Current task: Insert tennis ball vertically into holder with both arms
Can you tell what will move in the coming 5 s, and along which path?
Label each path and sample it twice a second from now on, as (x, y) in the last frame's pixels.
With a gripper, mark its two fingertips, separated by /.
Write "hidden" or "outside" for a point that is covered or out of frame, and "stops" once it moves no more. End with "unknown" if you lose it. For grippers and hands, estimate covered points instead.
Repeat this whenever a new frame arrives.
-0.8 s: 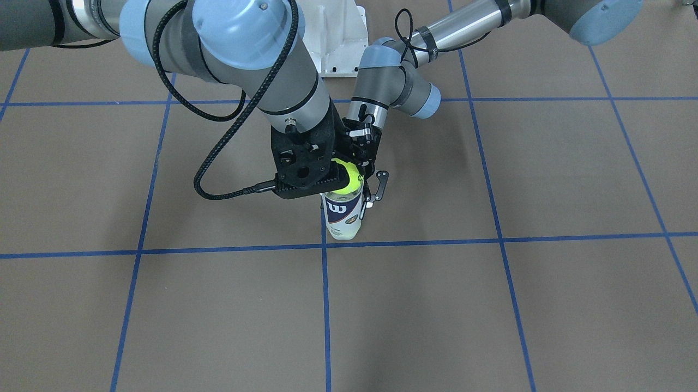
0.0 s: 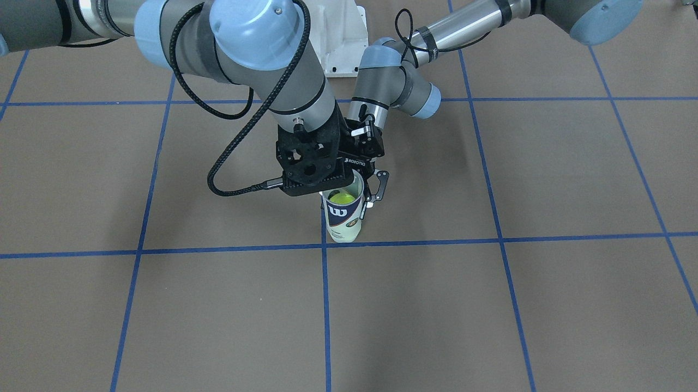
robot's left gripper: (359, 217)/(325, 207) (364, 217)/(325, 206) (365, 216)/(325, 206) (366, 214)/(327, 203) (377, 198)/(340, 186) (419, 168)/(384, 155) (494, 175)/(455, 164) (623, 192)/(576, 183) outside/(667, 189) outside outside
robot's right gripper: (369, 170)/(318, 180) (370, 166)/(319, 177) (371, 163)/(320, 175) (369, 163)/(319, 174) (359, 160)/(309, 171) (306, 160)/(257, 172) (213, 165)/(164, 178) (90, 188)/(39, 202) outside outside outside

